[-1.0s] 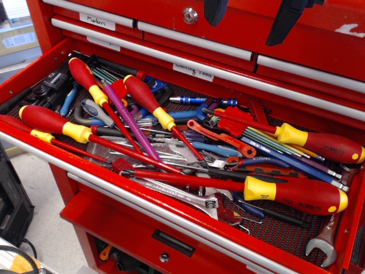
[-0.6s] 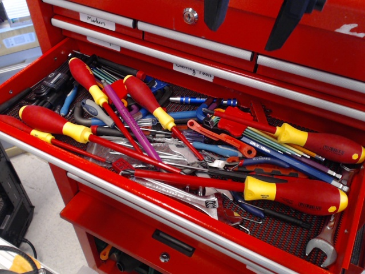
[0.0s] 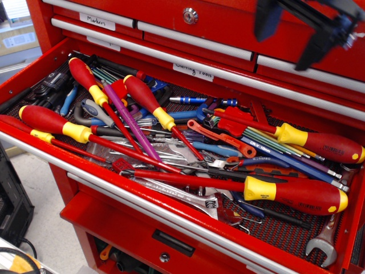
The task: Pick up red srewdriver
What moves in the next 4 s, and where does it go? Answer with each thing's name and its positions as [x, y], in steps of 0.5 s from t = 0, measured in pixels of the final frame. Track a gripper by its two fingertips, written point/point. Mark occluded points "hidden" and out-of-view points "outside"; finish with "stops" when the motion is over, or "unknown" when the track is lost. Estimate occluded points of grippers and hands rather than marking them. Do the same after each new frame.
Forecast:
red and yellow screwdriver: [303, 139] [303, 139] [303, 139] [303, 139] [303, 139] [303, 139] [304, 144] [299, 134] [290, 111]
black robot gripper: [259, 41]/[299, 70] [296, 72]/[315, 112] [301, 96]/[311, 135] [302, 117]/[306, 154] [289, 124]/[291, 159] [290, 126]/[291, 157] [295, 137]/[298, 156] [291, 128]/[295, 146] [281, 105]/[288, 122]

